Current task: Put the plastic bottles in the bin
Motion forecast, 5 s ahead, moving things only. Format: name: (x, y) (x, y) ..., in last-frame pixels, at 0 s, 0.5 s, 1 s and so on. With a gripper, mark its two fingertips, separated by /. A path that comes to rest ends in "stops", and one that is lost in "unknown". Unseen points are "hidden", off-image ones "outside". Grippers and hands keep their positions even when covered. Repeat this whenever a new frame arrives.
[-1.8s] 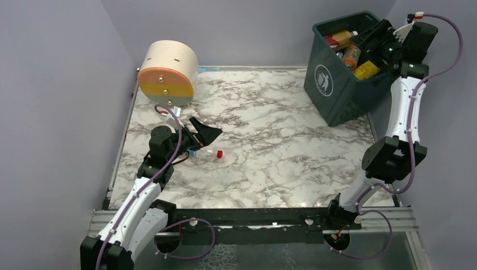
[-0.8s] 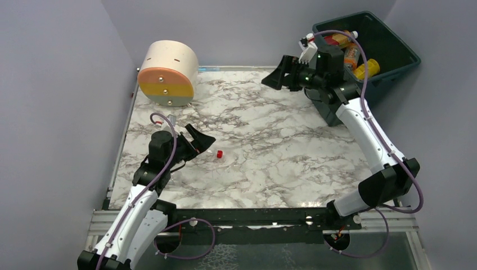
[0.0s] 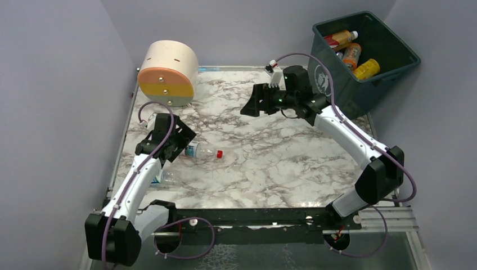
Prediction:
clear bottle with red cap: (200, 152) (200, 152) (199, 151) (201, 152) (202, 149) (207, 143) (213, 141) (218, 140) (224, 139) (223, 139) (224, 135)
robot's left gripper: (179, 151)/(194, 135) (174, 157)/(187, 139) (174, 158)/(186, 141) (175, 155)/(186, 140) (176, 150)/(185, 138) (185, 136)/(194, 125) (196, 134)/(205, 124) (204, 132)/(213, 122) (208, 129)/(216, 119) (207, 131)/(218, 117) (202, 124)/(214, 112)
robot's right gripper: (241, 112)/(255, 108) (241, 119)/(254, 115) (240, 121)/(253, 117) (240, 125)/(253, 121) (240, 126)/(251, 122) (234, 129)/(245, 126) (224, 137)/(236, 130) (218, 143)/(230, 135) (217, 146)/(228, 138) (219, 144)/(227, 139) (221, 141)/(229, 136)

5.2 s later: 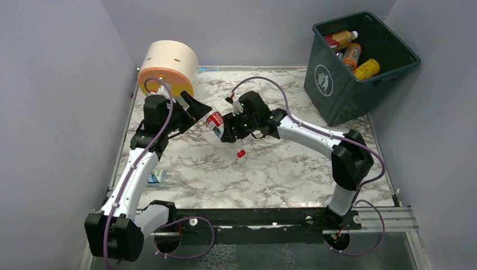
clear bottle with red cap: (225, 133) (252, 89) (309, 49) (353, 30) (360, 40) (341, 55) stops
robot's left gripper: (198, 119)/(211, 108) (194, 119)/(208, 109) (194, 121)/(208, 111) (194, 123)/(208, 113) (193, 124)/(208, 114) (187, 135)/(202, 121) (171, 155)/(185, 136) (148, 160)/(159, 140) (141, 180)/(150, 159) (143, 187)/(152, 166) (145, 185)/(153, 166)
robot's right gripper: (222, 140)/(230, 135) (245, 99)/(254, 96) (302, 44)/(312, 46) (360, 27)/(368, 33) (365, 29)/(378, 42) (357, 39)/(368, 51) (300, 54)/(313, 59) (263, 80)/(277, 80) (253, 96)/(267, 94) (250, 101)/(263, 98) (247, 106)/(260, 103)

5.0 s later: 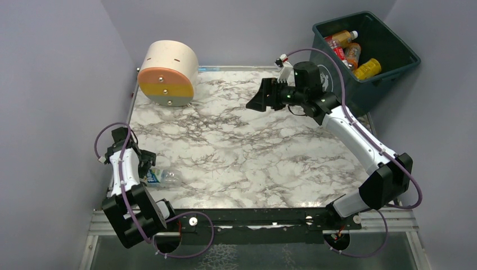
clear bottle with blue-green label: (161, 176) (162, 175) (170, 168) (189, 152) (208, 143) (227, 139) (238, 133) (244, 127) (246, 125) (248, 123) (249, 117)
robot's left gripper: (145, 185)/(153, 166) (149, 182)/(154, 167) (157, 172)/(163, 159) (179, 151)/(188, 140) (199, 139)/(209, 130) (217, 132)/(228, 124) (228, 127)/(239, 119) (237, 120)/(247, 112) (240, 119)/(249, 111) (240, 118)/(250, 110) (233, 112)/(248, 104)
robot's right gripper: (247, 106)/(260, 103) (245, 108)/(258, 105) (242, 109)/(255, 107) (241, 113)/(253, 110) (241, 121)/(253, 118) (241, 128)/(253, 126) (244, 134)/(256, 131) (245, 134)/(257, 131) (245, 134)/(256, 131) (246, 134)/(255, 131) (248, 131)/(256, 129)

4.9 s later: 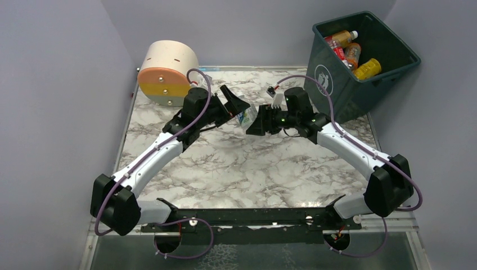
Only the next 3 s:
clear bottle with blue-green label: (249, 120) (251, 101) (289, 62) (338, 32) (370, 32) (362, 62) (364, 57)
robot's left gripper: (235, 114)/(249, 105) (227, 111)/(242, 108) (223, 112)/(239, 110) stops
robot's right gripper: (247, 132)/(256, 130) (249, 119)/(259, 117) (277, 77)/(288, 78) (328, 45)/(338, 50) (358, 39)/(366, 49) (358, 43)/(370, 56) (346, 63)/(360, 73)

